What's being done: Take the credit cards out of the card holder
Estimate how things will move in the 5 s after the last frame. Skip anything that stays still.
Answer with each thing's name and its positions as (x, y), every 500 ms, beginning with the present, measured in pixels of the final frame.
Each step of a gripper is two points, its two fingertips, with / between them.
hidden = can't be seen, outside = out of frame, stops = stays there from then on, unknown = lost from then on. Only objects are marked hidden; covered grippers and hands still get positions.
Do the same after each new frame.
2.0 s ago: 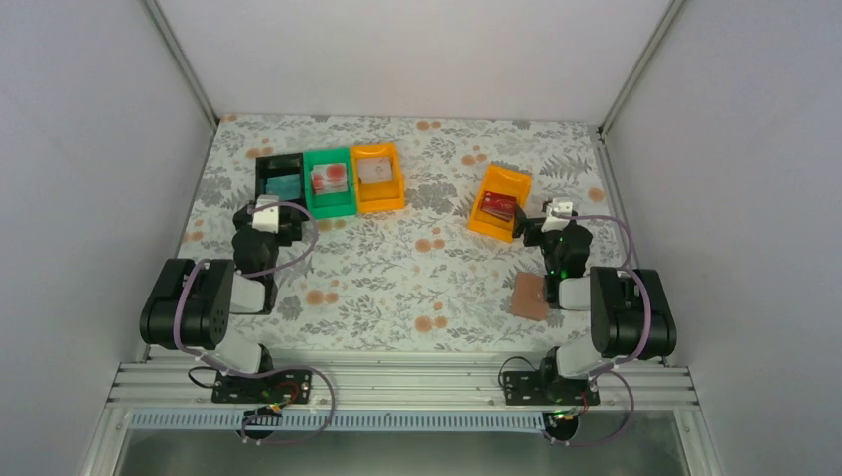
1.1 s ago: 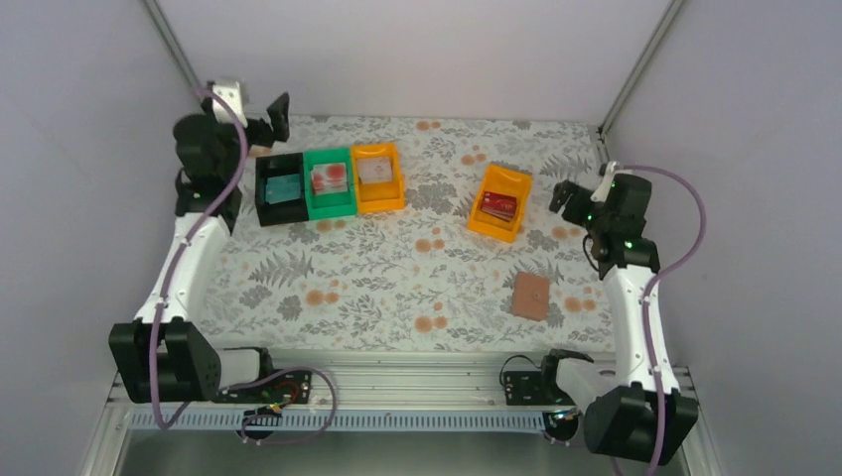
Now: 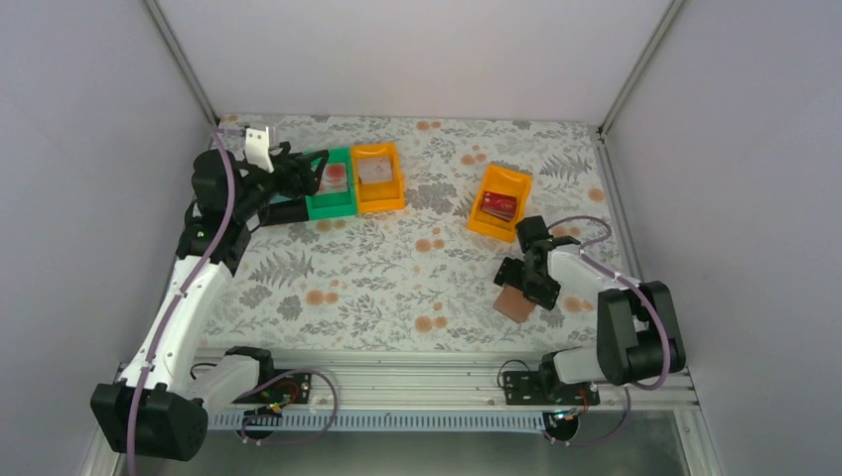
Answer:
tan leather card holder: (517, 300) (516, 299) (506, 293) (474, 262) (433, 217) (393, 172) (378, 162) (383, 177) (384, 189) (390, 205) (379, 204)
robot's left gripper: (290, 145)/(326, 151) (289, 144)/(325, 150) (305, 156)/(339, 165) (364, 193)/(383, 219) (383, 180)/(402, 205) (384, 176)/(392, 184) (382, 182)/(384, 184) (385, 197)/(385, 203) (388, 205)/(388, 210) (376, 179)/(378, 195) (379, 194)/(379, 201)
robot's right gripper: (502, 283)/(537, 301) (503, 283)/(535, 299) (497, 280)/(521, 294) (469, 212)/(491, 225) (397, 143)/(423, 151) (370, 146)/(398, 147) (376, 168)/(412, 150) (384, 185)/(397, 142) (390, 185)/(390, 180) (392, 197)/(393, 192) (389, 203)/(389, 197)

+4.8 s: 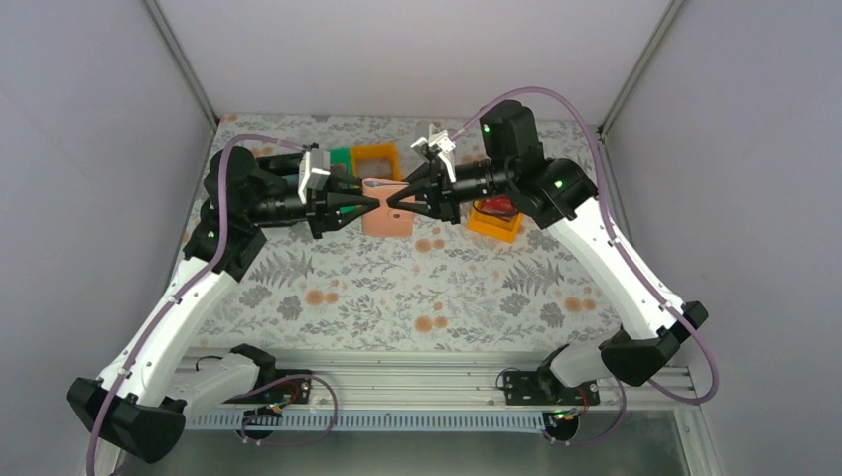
tan leather card holder: (388, 208) (361, 195) (333, 183) (326, 192) (321, 187) (325, 180) (332, 168) (333, 167) (334, 167) (341, 173) (358, 191)
robot's left gripper: (378, 189)/(379, 201) (373, 188)/(374, 191) (320, 177)/(323, 177) (313, 188)/(316, 188) (310, 183)/(313, 184) (312, 173)/(314, 173) (324, 157)/(326, 157) (325, 157)/(327, 156) (325, 158)/(328, 157) (330, 164)/(332, 163) (349, 167)/(351, 169)
robot's right gripper: (389, 202)/(389, 197) (384, 201)/(388, 179) (385, 158)/(417, 135) (346, 181)/(381, 166) (336, 186)/(374, 170) (338, 164)/(374, 148) (336, 169)/(357, 156) (343, 165)/(355, 158) (349, 161)/(349, 161) (406, 162)/(406, 162) (397, 183)/(423, 152)

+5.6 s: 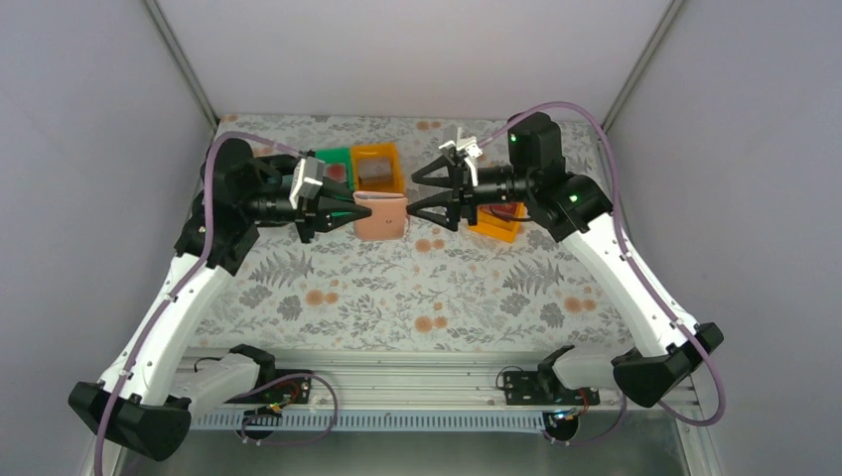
tan leather card holder: (380, 216) (384, 223) (384, 227) (373, 179) (360, 179) (356, 181) (355, 182) (357, 184) (362, 185) (370, 197) (378, 209)
robot's left gripper: (371, 204)/(370, 209) (374, 209)/(373, 214) (374, 213)/(373, 217) (362, 167)/(364, 169) (349, 169)/(352, 171) (346, 174)/(349, 176) (344, 172)/(346, 174) (346, 174)/(349, 175) (351, 176)/(353, 178) (357, 178)/(359, 180) (369, 200)/(370, 204)
robot's right gripper: (409, 208)/(413, 178) (404, 220)/(408, 187) (406, 228)/(410, 195) (398, 204)/(423, 180) (372, 183)/(406, 169) (368, 182)/(404, 170) (368, 185)/(404, 171) (367, 189)/(401, 172) (377, 186)/(411, 168) (400, 183)/(428, 164) (403, 206)/(416, 184)

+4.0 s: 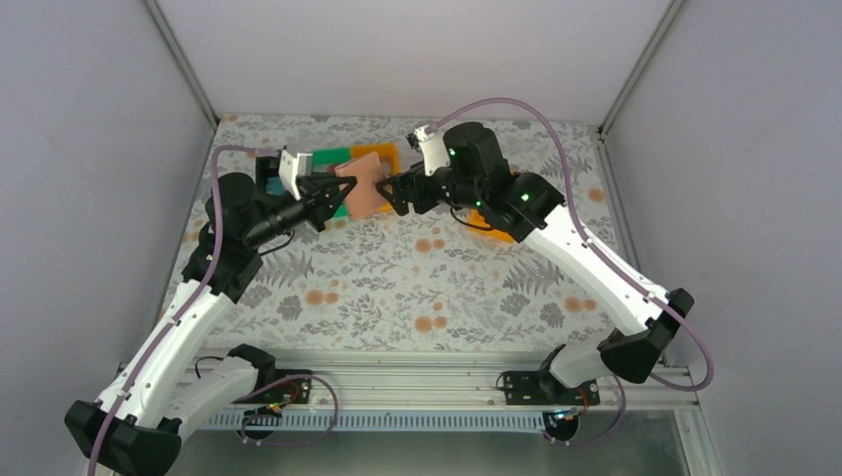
tan leather card holder: (362, 185) (370, 198) (379, 210) (385, 228) (387, 235) (390, 239) (399, 229) (418, 191) (412, 198) (401, 198) (403, 193)
robot's left gripper: (351, 176)/(353, 178) (357, 178)/(359, 180) (370, 201)/(370, 205) (376, 218)/(375, 222) (377, 223)/(376, 228) (382, 227)/(381, 231) (384, 221)/(383, 225) (363, 163)/(387, 199) (374, 179)/(400, 207) (382, 186)/(396, 199) (366, 186)/(378, 195)
robot's right gripper: (378, 185)/(411, 168) (400, 184)/(427, 164) (403, 207)/(416, 186) (411, 231)/(418, 208) (411, 235)/(418, 209) (397, 248)/(405, 214) (392, 236)/(392, 233) (413, 197)/(415, 196) (415, 199)/(418, 200) (402, 198)/(405, 198) (422, 206)/(425, 205)

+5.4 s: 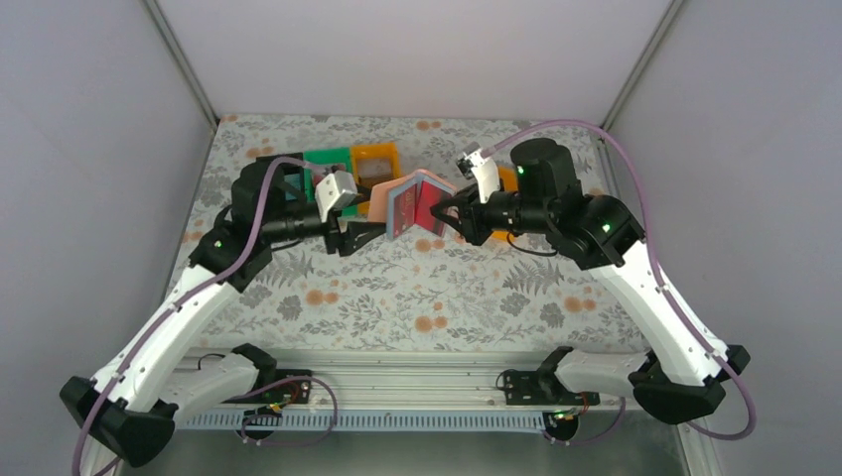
tan leather card holder: (412, 204) (408, 200) (401, 190) (395, 179) (390, 174) (396, 180) (404, 183) (410, 183) (410, 178) (412, 174) (401, 187)
robot's left gripper: (376, 194)/(388, 225) (373, 177)/(393, 219) (362, 162)/(391, 197) (367, 160)/(398, 192) (370, 166)/(398, 191) (372, 171)/(395, 201) (374, 171)/(393, 210) (379, 159)/(404, 194) (374, 153)/(406, 183) (379, 157)/(414, 184) (380, 164)/(384, 167)
robot's right gripper: (433, 208)/(435, 206) (423, 204)/(424, 202) (407, 194)/(409, 193) (402, 188)/(405, 187) (397, 179)/(399, 178) (407, 185)/(409, 184) (407, 188)/(409, 186) (408, 187)/(410, 186) (411, 180)/(413, 179) (413, 175)/(415, 175) (410, 192)/(412, 190)

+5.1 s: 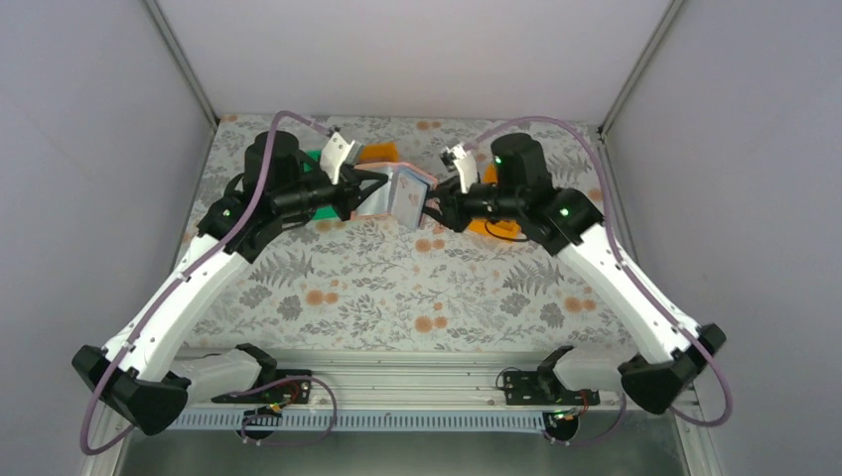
tan leather card holder: (396, 193) (379, 195) (383, 212) (390, 214) (395, 197) (393, 187) (379, 195) (379, 195) (385, 198) (391, 206) (396, 213)
robot's left gripper: (384, 175)/(384, 175) (373, 182)/(373, 183) (376, 203)/(376, 204) (378, 209)/(378, 209) (328, 157)/(352, 172) (379, 200)/(385, 221) (380, 208)/(383, 217) (383, 201)/(385, 209) (387, 209)/(387, 209) (386, 218)/(386, 218) (385, 224)/(385, 224)
robot's right gripper: (414, 201)/(418, 198) (416, 224)/(437, 196) (405, 229)/(418, 200) (408, 225)/(408, 221) (415, 206)/(417, 203) (409, 198)/(412, 197) (394, 205)/(395, 202) (392, 206)/(394, 202) (396, 212)/(398, 206) (400, 235)/(401, 224) (408, 231)/(408, 228)

